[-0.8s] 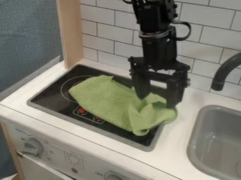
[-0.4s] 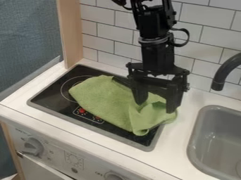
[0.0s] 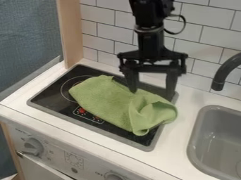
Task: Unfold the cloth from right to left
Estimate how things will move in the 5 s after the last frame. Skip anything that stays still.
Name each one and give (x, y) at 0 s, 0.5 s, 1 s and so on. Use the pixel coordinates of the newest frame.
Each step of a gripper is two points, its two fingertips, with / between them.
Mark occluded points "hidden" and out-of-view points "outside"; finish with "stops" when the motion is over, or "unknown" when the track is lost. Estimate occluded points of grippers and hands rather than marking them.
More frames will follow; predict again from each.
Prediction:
green cloth: (123, 105) (123, 105) (123, 105) (123, 105) (123, 105) (124, 104) (125, 103) (125, 100) (123, 100) (118, 104) (113, 110)
black robot gripper: (134, 93)/(169, 101) (128, 87)/(160, 81) (125, 84)/(148, 72) (126, 88)/(146, 77) (128, 94)/(147, 84) (130, 92)/(143, 85) (132, 89)/(139, 86) (134, 80)/(138, 79) (122, 78)/(127, 76) (104, 92)/(110, 90) (85, 117)/(91, 114)

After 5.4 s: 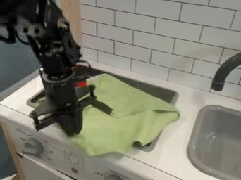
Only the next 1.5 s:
black robot gripper: (70, 136)/(77, 134) (60, 142)/(76, 135) (48, 142)/(82, 126) (56, 118)/(90, 102)

